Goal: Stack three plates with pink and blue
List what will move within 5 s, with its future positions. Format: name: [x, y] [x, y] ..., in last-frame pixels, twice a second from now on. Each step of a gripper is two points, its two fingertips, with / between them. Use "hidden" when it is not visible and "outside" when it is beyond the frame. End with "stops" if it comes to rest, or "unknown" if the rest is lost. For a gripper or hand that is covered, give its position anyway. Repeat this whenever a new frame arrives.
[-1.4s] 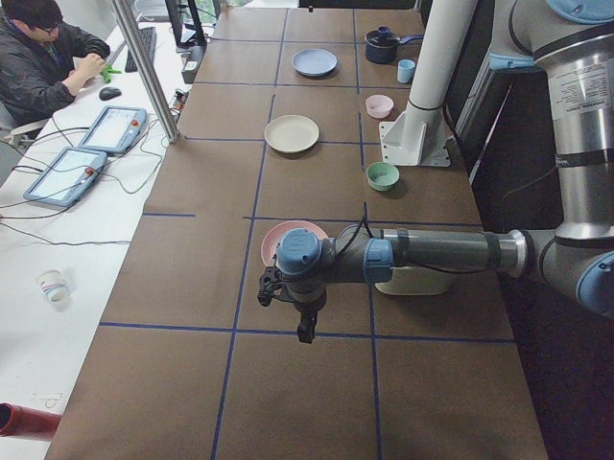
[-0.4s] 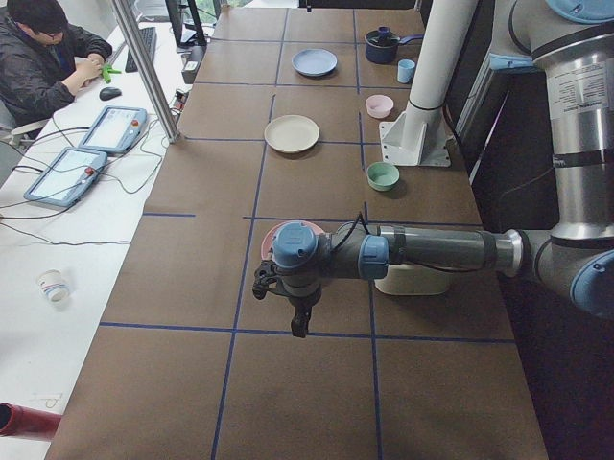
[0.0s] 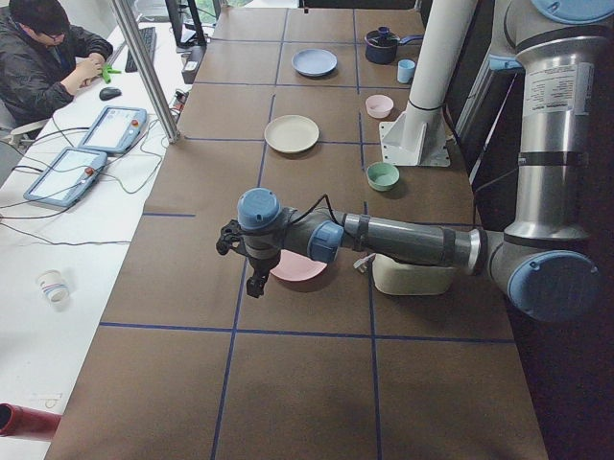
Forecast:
pink plate: [296, 250] [296, 250] [296, 250] [296, 249] [296, 239] [289, 182] [284, 136] [287, 134] [291, 133] stops
robot's left gripper: [260, 293]/[274, 265] [272, 291]/[276, 264] [282, 298]/[284, 271] [292, 286]/[293, 274] [292, 255]/[292, 254] [281, 190]/[281, 189] [288, 153]/[288, 152] [299, 146]/[299, 145] [291, 169]/[291, 153] [271, 219]/[281, 198] [289, 297]/[300, 268]

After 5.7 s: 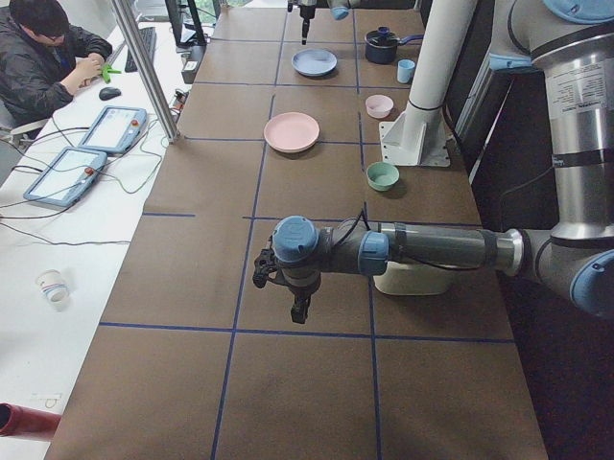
blue plate: [314, 62] [314, 62] [312, 64] [309, 67] [297, 77] [292, 102] [293, 122] [292, 126] stops
robot's left gripper: [304, 316]/[312, 283] [304, 316]/[312, 284] [304, 316]/[312, 284] [304, 316]/[312, 283] [304, 316]/[312, 283] [304, 316]/[312, 283] [304, 316]/[312, 283] [303, 316]/[311, 283] [303, 330]/[310, 296] [299, 340]/[306, 306] [300, 339]/[308, 305]
robot's right gripper: [303, 51]/[304, 45] [311, 60]/[312, 55] [315, 59]/[315, 58] [314, 60]/[314, 59] [297, 71]/[297, 71] [299, 101]/[300, 100] [303, 111]/[303, 110] [295, 109]/[301, 104] [279, 74]/[283, 65] [288, 27]/[287, 18] [311, 15]/[310, 8]

